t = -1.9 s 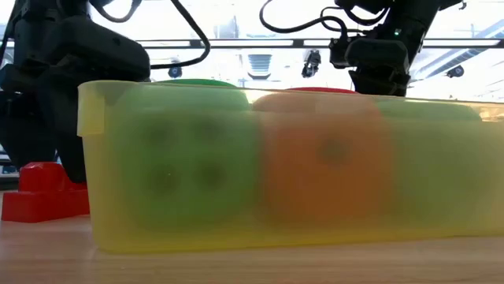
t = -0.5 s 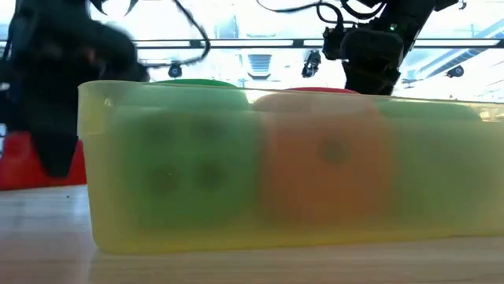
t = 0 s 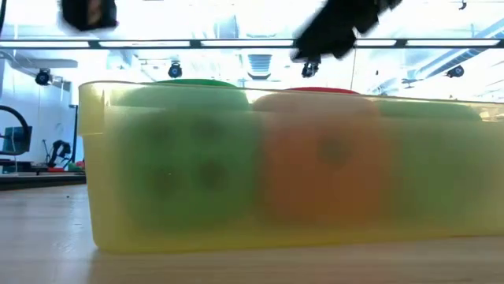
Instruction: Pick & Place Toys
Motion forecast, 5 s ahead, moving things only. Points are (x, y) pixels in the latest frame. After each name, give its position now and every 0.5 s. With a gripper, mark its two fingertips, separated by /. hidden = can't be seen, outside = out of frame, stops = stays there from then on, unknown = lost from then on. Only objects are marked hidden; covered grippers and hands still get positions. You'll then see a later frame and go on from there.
robot's left gripper: outside outside outside outside outside outside outside (145, 66)/(151, 7) (70, 83)/(73, 28) stops
robot's right gripper: (297, 45)/(293, 61) outside outside outside outside outside outside (307, 6)/(307, 6) (346, 94)/(346, 94) (377, 129)/(377, 129) (391, 149)/(391, 149)

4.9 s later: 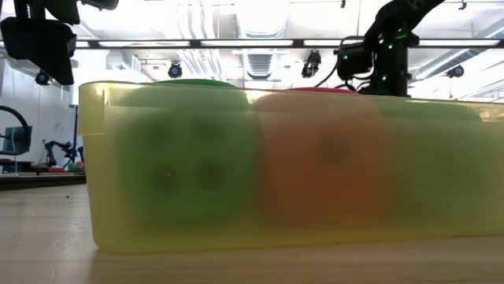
robot's left gripper: (69, 83)/(71, 28) (69, 83)/(71, 28) (69, 85)/(71, 30) (69, 85)/(71, 30) (64, 97)/(68, 47) (23, 89)/outside outside outside outside outside outside
robot's right gripper: (390, 146)/(390, 146) (393, 157)/(393, 157) (393, 158)/(393, 158) (392, 157)/(393, 157) (390, 158)/(397, 157) (388, 145)/(395, 145) (383, 122)/(389, 125) (363, 105)/(368, 111) (364, 111)/(368, 116) (373, 125)/(378, 129) (365, 115)/(369, 120)

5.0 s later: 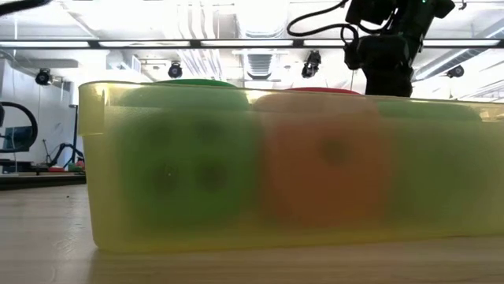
orange toy block: hidden hidden hidden hidden hidden hidden hidden (239, 12) (243, 9) (248, 5) (252, 6)
robot's left gripper: outside outside outside outside outside outside (245, 15)/(254, 3) (242, 13)/(252, 1) (245, 5)/outside outside outside
robot's right gripper: (365, 115)/(369, 120) (365, 115)/(369, 120) (348, 103)/(352, 110) (314, 25)/(313, 45) outside outside outside/(274, 10) outside/(256, 8) outside/(261, 12) outside/(261, 13) (258, 10)/(259, 11)

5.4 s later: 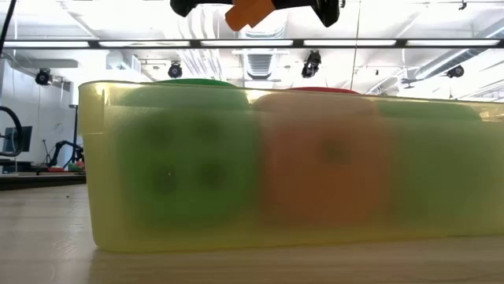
orange toy block: (250, 8) (284, 33) (318, 58) (349, 92) hidden hidden hidden hidden hidden hidden hidden
robot's left gripper: outside (228, 15)/outside (166, 29)/outside outside outside (139, 11)/outside (135, 11)/outside stops
robot's right gripper: (256, 8)/(257, 9) (267, 22)/(267, 23) (310, 60)/(311, 60) (354, 88)/(355, 88) (366, 129)/(367, 129) (367, 140)/(368, 140) (366, 148)/(367, 148) (366, 151)/(366, 151) (368, 151)/(368, 151) (370, 152)/(376, 152) (366, 131)/(376, 132)

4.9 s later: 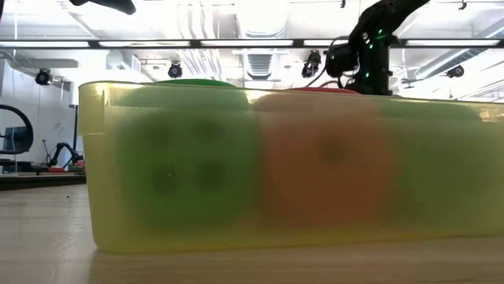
robot's left gripper: (135, 12)/outside (135, 12)/outside (135, 12)/outside (134, 12)/outside (132, 22)/outside (133, 22)/outside (142, 27)/outside (142, 26)/outside (140, 26)/outside stops
robot's right gripper: (368, 138)/(378, 138) (360, 113)/(364, 118) (334, 114)/(324, 119) (314, 162)/(303, 160) (308, 173)/(297, 169) (310, 175)/(299, 172) (309, 177)/(299, 175) (310, 193)/(302, 192) (308, 165)/(302, 165) (302, 99)/(300, 102) (321, 130)/(326, 132)

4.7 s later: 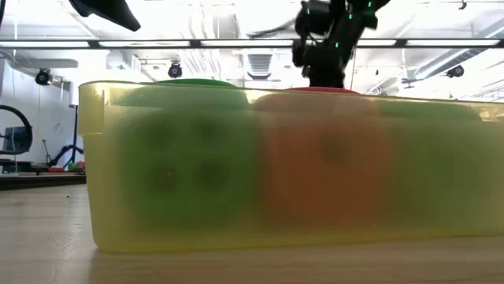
robot's left gripper: (138, 28)/outside (139, 28)/outside (140, 29)/outside (140, 28)/outside (140, 28)/outside (140, 28)/outside (139, 24)/outside (121, 4)/outside (118, 4)/outside stops
robot's right gripper: (307, 110)/(309, 112) (322, 145)/(328, 147) (324, 156)/(329, 157) (323, 156)/(328, 158) (324, 156)/(334, 159) (324, 156)/(338, 159) (322, 129)/(331, 131) (275, 97)/(273, 104) (233, 134)/(251, 141) (211, 165)/(238, 168) (215, 168)/(245, 171)

